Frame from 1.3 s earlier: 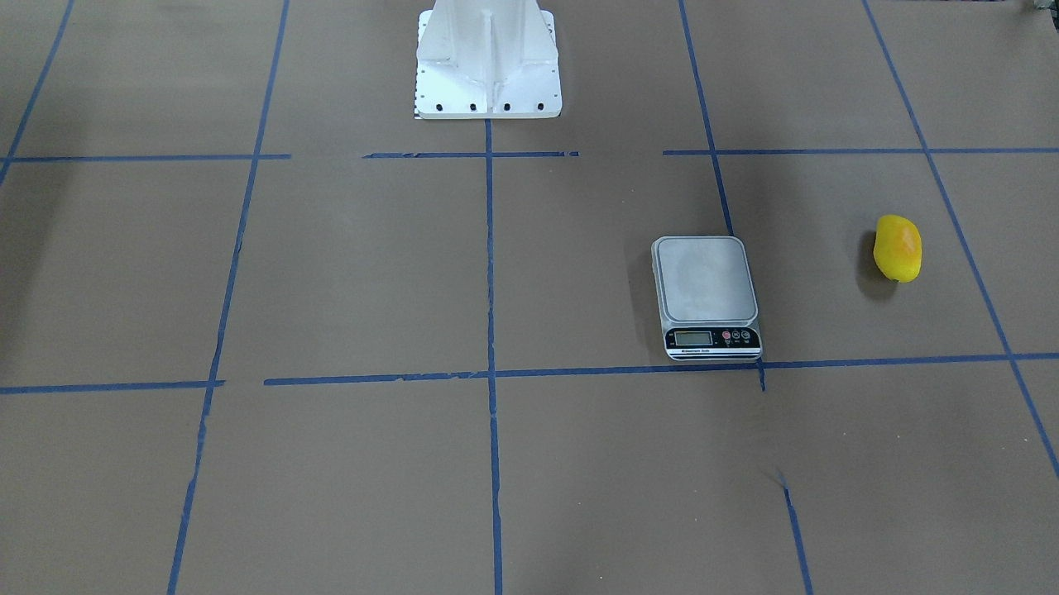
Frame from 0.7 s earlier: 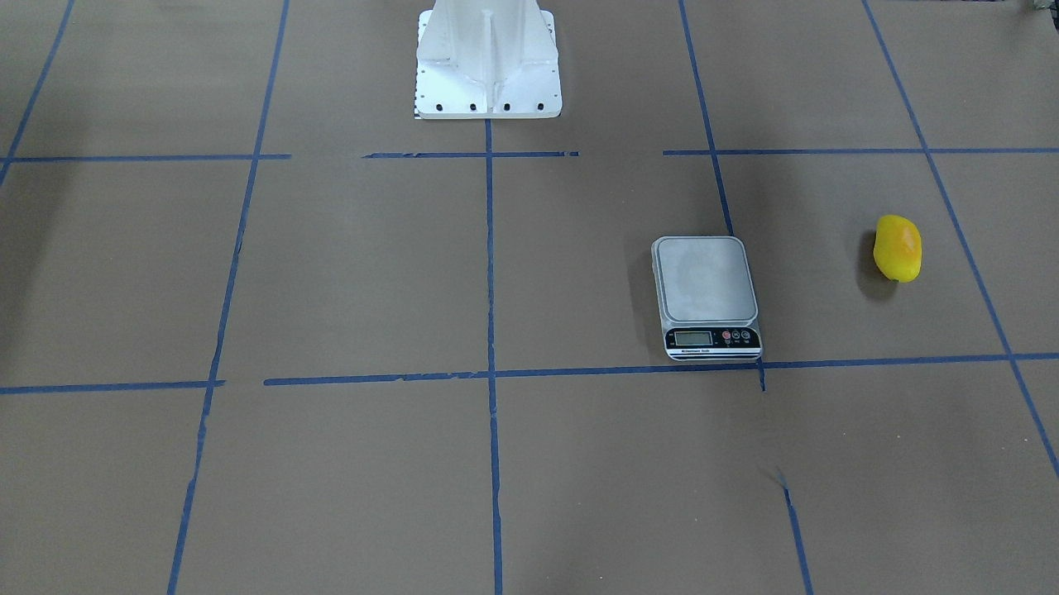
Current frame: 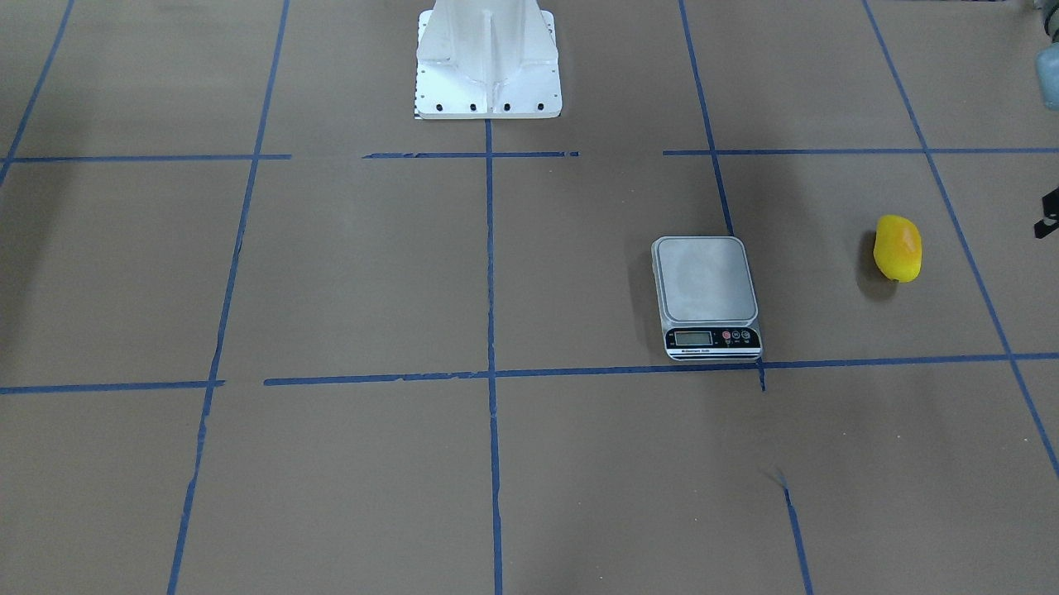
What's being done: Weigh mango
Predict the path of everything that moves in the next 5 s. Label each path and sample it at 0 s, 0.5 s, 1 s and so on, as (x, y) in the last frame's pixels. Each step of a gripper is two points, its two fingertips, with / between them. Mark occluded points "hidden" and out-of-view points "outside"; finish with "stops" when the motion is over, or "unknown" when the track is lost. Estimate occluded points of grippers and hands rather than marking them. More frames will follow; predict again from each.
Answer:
yellow mango: (897, 248) (897, 248) (894, 248) (885, 247) (875, 246) (816, 257) (757, 268) (707, 277) stops
robot's left gripper: outside/(1040, 234) (971, 266)/(911, 250) (929, 263)/(874, 249) (917, 263)/(865, 250) (882, 264)/(847, 255) (804, 291)/(767, 289) (720, 291)/(685, 290) (719, 287)/(678, 285) (769, 283)/(712, 279) (942, 276)/(880, 261) outside

